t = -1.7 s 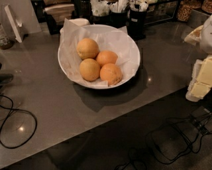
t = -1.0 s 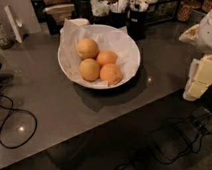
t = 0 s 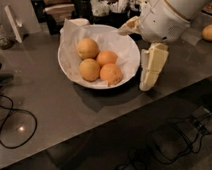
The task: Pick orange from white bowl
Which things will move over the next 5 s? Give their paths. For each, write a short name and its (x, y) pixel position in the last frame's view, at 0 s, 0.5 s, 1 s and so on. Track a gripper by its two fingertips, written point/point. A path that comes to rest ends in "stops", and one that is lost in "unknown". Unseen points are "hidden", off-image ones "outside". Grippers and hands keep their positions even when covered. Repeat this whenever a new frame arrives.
robot gripper: (119, 33)/(144, 88) (106, 21)/(126, 73) (103, 23)/(117, 64) (104, 31)/(113, 58) (105, 40)/(109, 52) (102, 34)/(110, 57) (100, 29)/(111, 62) (92, 22)/(107, 62) (74, 14)/(92, 53) (79, 20)/(94, 54) (83, 27)/(96, 56)

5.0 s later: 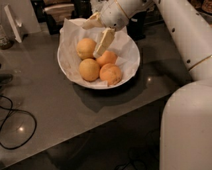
robot gripper: (83, 27)/(96, 56) (85, 30)/(97, 57) (87, 34)/(98, 59) (86, 37)/(96, 59) (82, 38)/(90, 56) (81, 39)/(89, 56) (81, 40)/(90, 57) (81, 40)/(91, 58) (82, 41)/(91, 58) (82, 40)/(91, 57) (82, 39)/(90, 57)

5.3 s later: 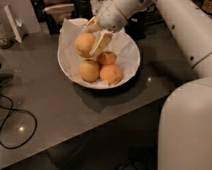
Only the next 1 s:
yellowish orange: (87, 45) (89, 37) (94, 33)
robot gripper: (83, 32)/(92, 54) (83, 22)/(96, 50) (85, 15)/(104, 51)

